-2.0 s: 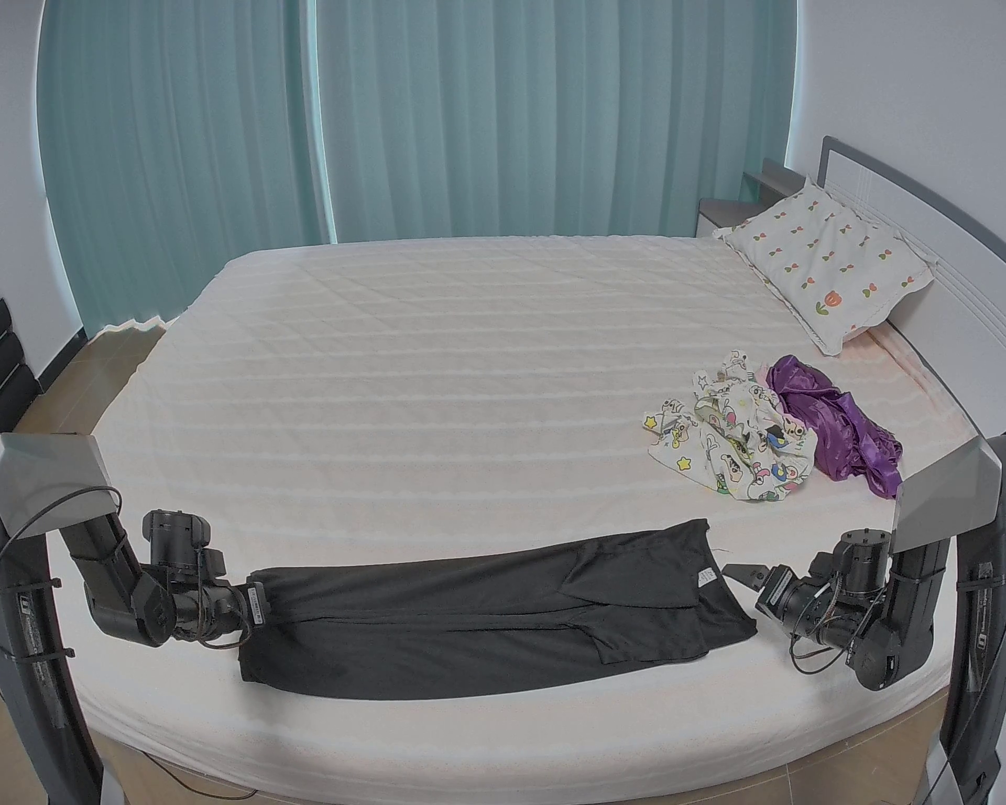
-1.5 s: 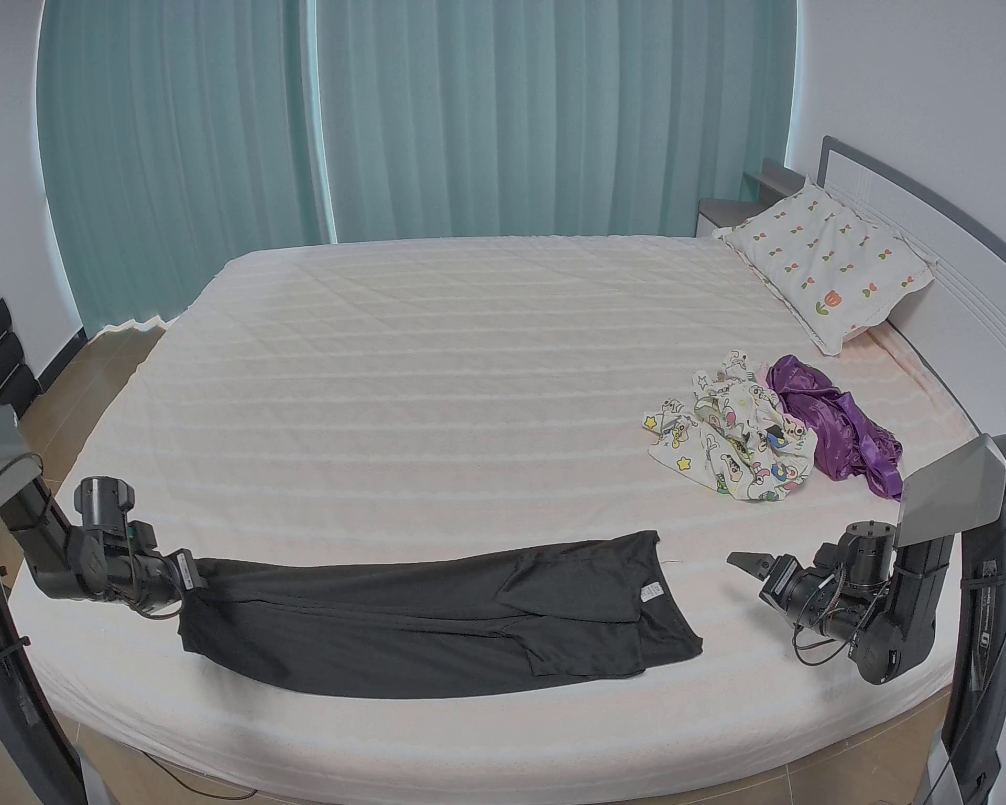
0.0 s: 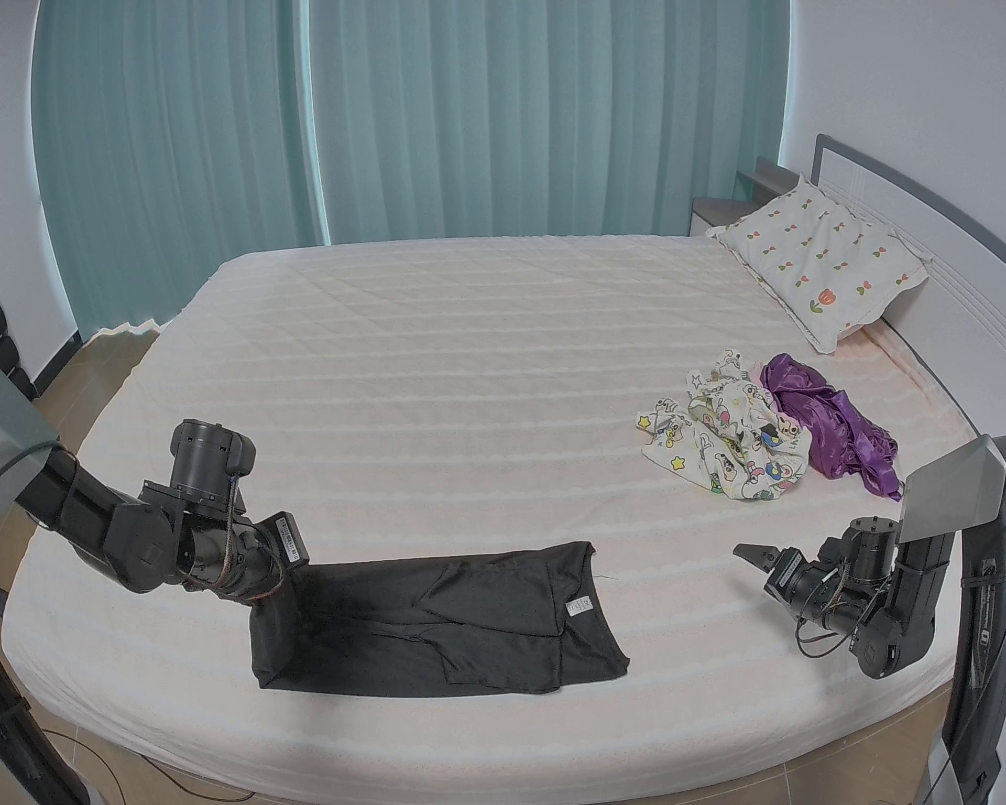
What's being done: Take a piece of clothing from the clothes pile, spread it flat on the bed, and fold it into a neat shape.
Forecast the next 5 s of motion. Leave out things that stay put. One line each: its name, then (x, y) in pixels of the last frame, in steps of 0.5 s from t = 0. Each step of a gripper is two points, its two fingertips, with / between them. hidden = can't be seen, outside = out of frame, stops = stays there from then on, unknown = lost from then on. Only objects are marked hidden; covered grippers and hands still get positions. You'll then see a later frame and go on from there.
black trousers: (432, 624) (393, 623) (371, 626) (377, 633) (377, 632) (379, 616) (382, 608) (409, 610) (476, 613) (550, 615) (574, 621)
robot's left gripper: (289, 561)/(295, 559) (304, 568)/(310, 565) (346, 563)/(353, 560) (408, 574)/(419, 570) (397, 584)/(469, 548) (374, 636)/(439, 586) (350, 643)/(397, 581) (310, 630)/(346, 564) (294, 620)/(326, 554) (287, 613)/(316, 546) (288, 616)/(317, 549)
robot's right gripper: (738, 548)/(767, 585) (737, 552)/(766, 588) (736, 553)/(765, 589) (734, 555)/(764, 591) (733, 559)/(762, 594) (728, 562)/(758, 598) (716, 570)/(748, 604) (714, 571)/(746, 605) (709, 554)/(742, 587) (654, 539)/(695, 570) (617, 515)/(661, 550)

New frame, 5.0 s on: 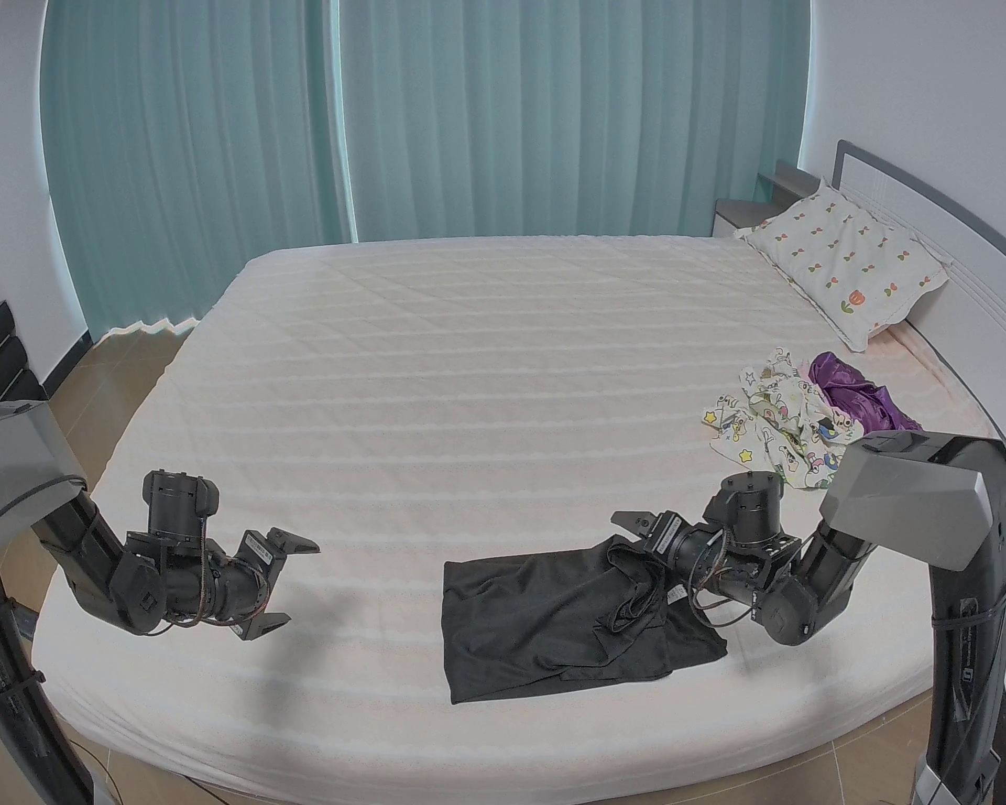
robot's right gripper: (617, 515)/(661, 550) (597, 527)/(642, 561) (605, 543)/(627, 557) (654, 536)/(657, 538) (650, 517)/(693, 552) (616, 558)/(668, 589) (606, 573)/(658, 606) (619, 601)/(630, 607) (672, 619)/(675, 621) (676, 627)/(702, 638) (625, 574)/(679, 606)

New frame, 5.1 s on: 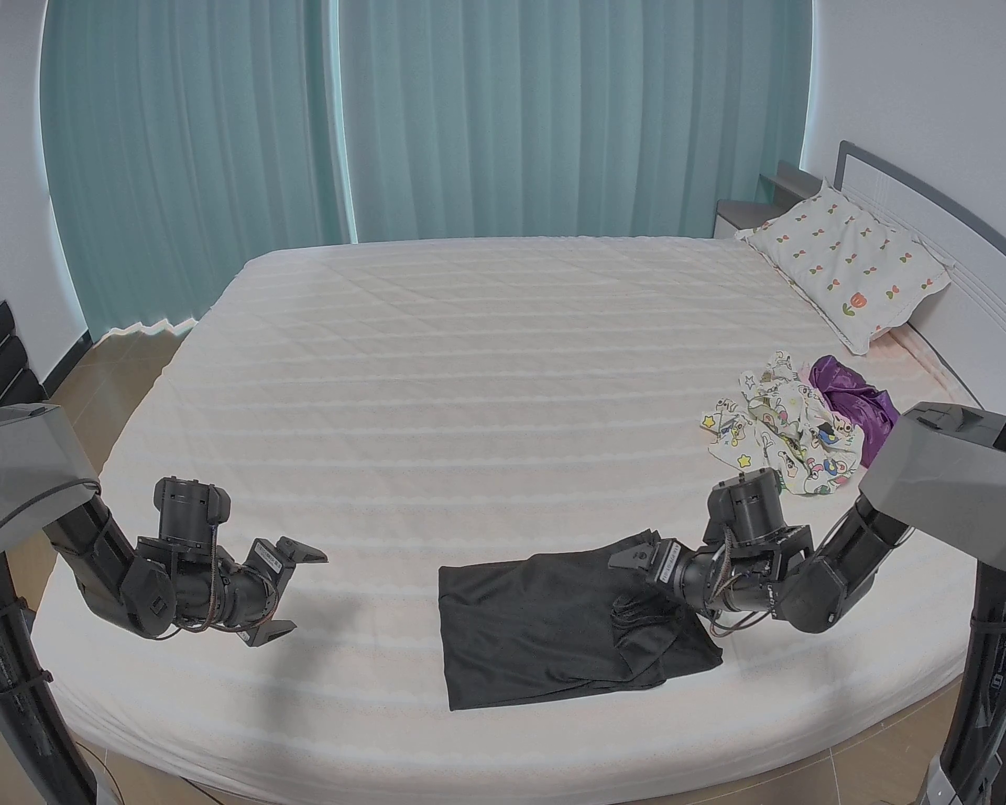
robot's right gripper: (614, 561)/(668, 593) (550, 569)/(610, 598) (594, 589)/(658, 609) (660, 621)/(724, 634) (703, 621)/(768, 627) (657, 601)/(719, 616) (685, 624)/(688, 625) (692, 630)/(703, 633) (660, 547)/(713, 576) (650, 526)/(675, 546) (678, 526)/(680, 529)

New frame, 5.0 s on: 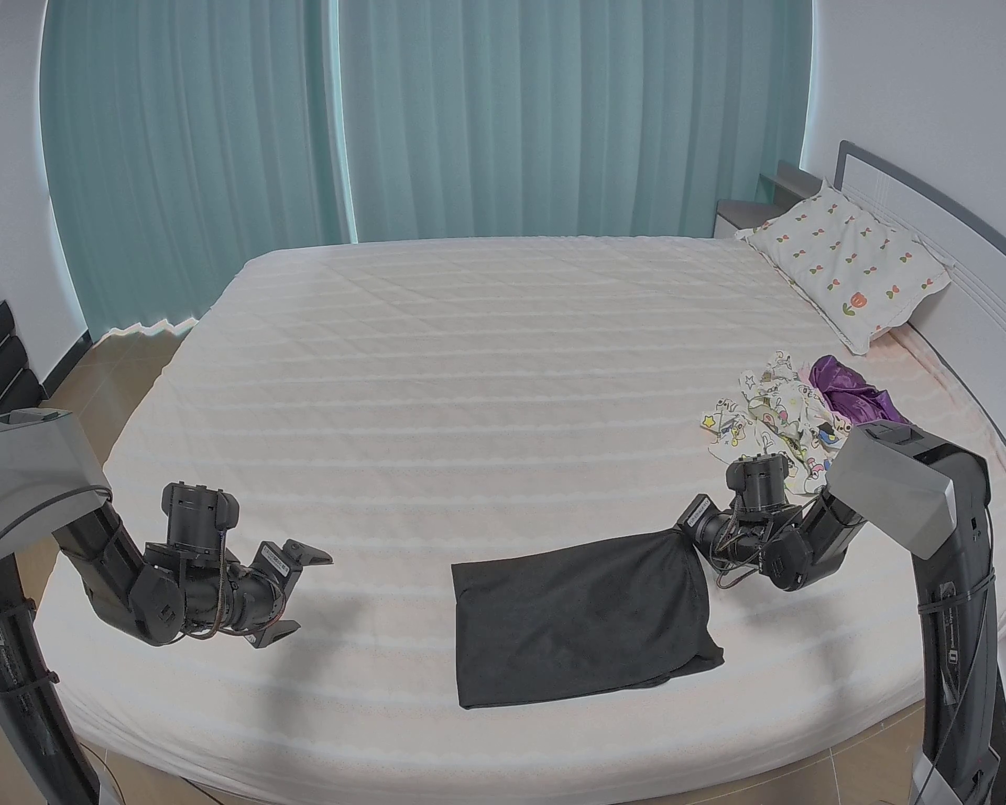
robot's right gripper: (678, 526)/(680, 529) (670, 522)/(710, 560) (673, 603)/(715, 623) (683, 626)/(698, 632) (707, 638)/(710, 638) (697, 617)/(740, 631) (679, 528)/(715, 560) (675, 538)/(679, 541) (682, 535)/(684, 537) (678, 525)/(713, 558) (673, 565)/(709, 582)

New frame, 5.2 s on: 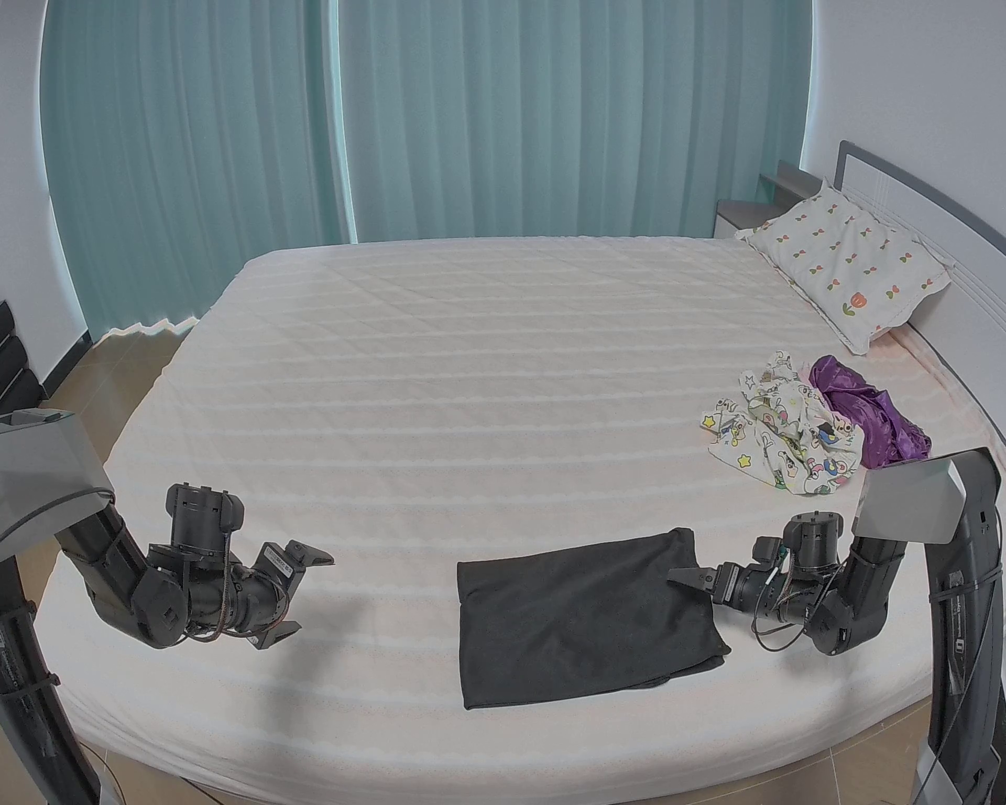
black trousers: (588, 621) (588, 621) (586, 621) (594, 620) (618, 617) (633, 615) (641, 613) (642, 612) (643, 612) (640, 619) (640, 621)
robot's right gripper: (671, 572)/(707, 588) (646, 590)/(684, 599) (644, 600)/(660, 602) (663, 591)/(667, 592) (697, 587)/(700, 588) (710, 587)/(713, 588) (718, 585)/(721, 586) (721, 583)/(724, 584) (719, 586)/(722, 587) (711, 571)/(744, 588) (722, 538)/(748, 566)

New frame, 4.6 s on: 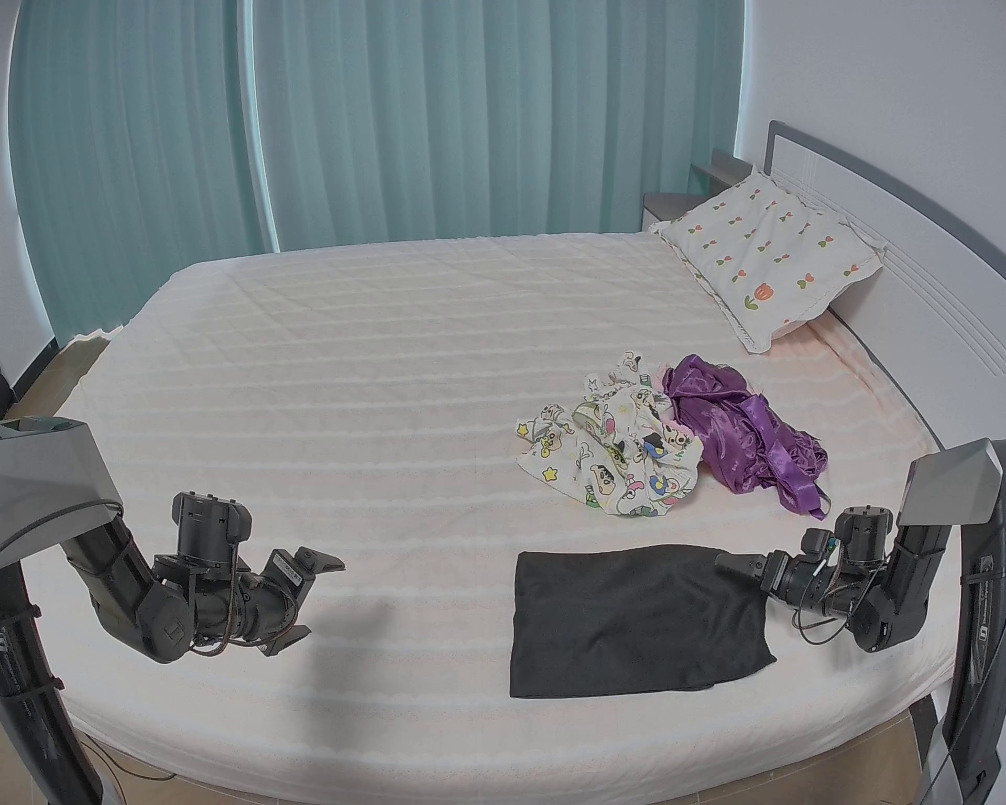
black trousers: (640, 621) (640, 621) (640, 621) (640, 621) (640, 621) (642, 620) (644, 619) (644, 619) (643, 611) (640, 596) (644, 597)
robot's right gripper: (719, 557)/(749, 578) (720, 537)/(747, 567) (741, 539)/(742, 541) (728, 545)/(757, 579) (726, 545)/(739, 562) (740, 548)/(741, 550) (742, 546)/(749, 552) (736, 530)/(769, 563) (739, 597)/(774, 619) (741, 618)/(757, 626) (761, 637)/(763, 638)

